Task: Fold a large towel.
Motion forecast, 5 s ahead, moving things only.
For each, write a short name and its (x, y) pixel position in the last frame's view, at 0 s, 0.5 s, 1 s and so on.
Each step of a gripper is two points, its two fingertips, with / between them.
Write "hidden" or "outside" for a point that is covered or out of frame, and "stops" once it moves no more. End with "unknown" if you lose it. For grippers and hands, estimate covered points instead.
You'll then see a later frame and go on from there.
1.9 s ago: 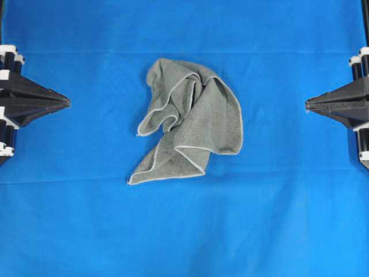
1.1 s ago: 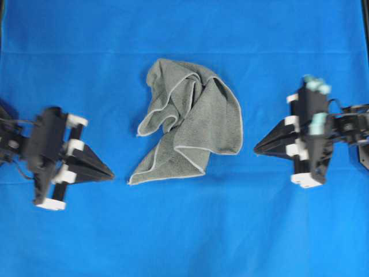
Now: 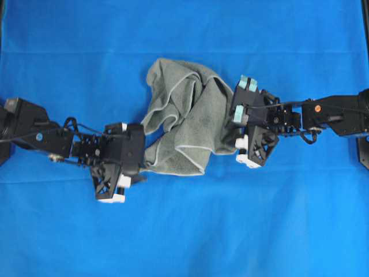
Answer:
grey-green towel: (189, 119) (189, 122) (189, 124) (180, 86) (193, 33) (198, 48) (207, 133) (209, 178) (175, 136) (186, 88) (186, 109)
robot's left gripper: (144, 159)/(143, 179) (139, 161)/(138, 166) (128, 129)/(127, 135) (102, 40)/(103, 47) outside outside outside outside outside outside (75, 89)/(77, 92)
robot's right gripper: (222, 150)/(228, 123) (229, 144)/(231, 134) (244, 137)/(244, 124) (267, 81)/(269, 65) outside outside outside/(364, 101) outside (294, 17)/(301, 5) outside (288, 94)/(296, 87)

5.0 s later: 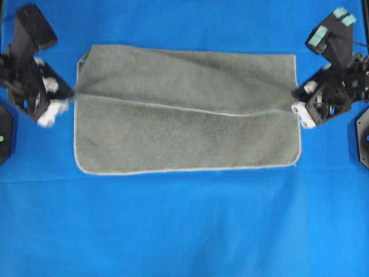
grey-green towel: (186, 111) (185, 118) (184, 118) (184, 119) (184, 119) (184, 119) (183, 118) (185, 102) (201, 88) (195, 91) (205, 103)
robot's left gripper: (75, 93)/(77, 97) (73, 149)/(75, 153) (86, 152)/(89, 160) (89, 122)/(91, 151) (105, 67)/(114, 94) (101, 58)/(110, 82) (95, 68)/(97, 73) (94, 57)/(95, 62) (88, 74)/(89, 80) (108, 161)/(108, 168) (182, 216)/(182, 223)
robot's right gripper: (290, 99)/(297, 92) (283, 148)/(289, 141) (280, 150)/(286, 142) (272, 135)/(292, 107) (271, 82)/(294, 57) (266, 81)/(285, 57) (267, 78)/(273, 69) (276, 65)/(283, 55) (287, 58)/(295, 46) outside outside

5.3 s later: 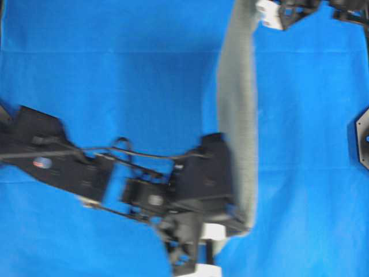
grey-green towel: (236, 115) (277, 117) (232, 135) (217, 137) (210, 137) (199, 137) (200, 137) (200, 138) (200, 130) (202, 115) (202, 131)
robot's left gripper: (241, 232)/(242, 240) (286, 244)/(287, 252) (193, 227)/(195, 232) (173, 221)/(175, 226) (164, 208)/(173, 240) (158, 144)/(165, 174) (159, 48)/(171, 75) (162, 19)/(177, 40) (165, 24)/(167, 28) outside (160, 21)/(163, 26)
robot's right gripper: outside outside (206, 4)/outside (188, 13)/(195, 2) (190, 23)/outside (229, 39)/(248, 4) (242, 53)/(259, 23) (236, 46)/(252, 20) (237, 29)/(243, 20) (242, 5)/outside (251, 12)/(257, 1)

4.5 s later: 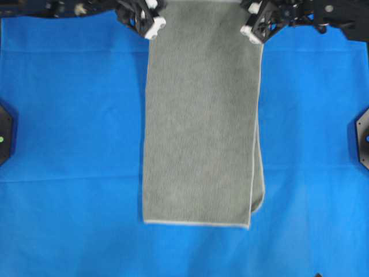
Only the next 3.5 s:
grey-green towel: (202, 115) (202, 131) (202, 146) (201, 154) (201, 158) stops
robot's left gripper: outside (160, 22)/(163, 27) (156, 139)/(155, 145) (150, 188)/(148, 194) (151, 201)/(149, 207) (152, 193)/(143, 226) (121, 159)/(108, 199) (63, 108)/(56, 147)
robot's right gripper: (242, 4)/outside (251, 13)/(257, 2) (254, 118)/(257, 106) (246, 180)/(246, 168) (244, 195)/(244, 182) (251, 207)/(252, 171) (298, 151)/(301, 107) (339, 112)/(345, 73)

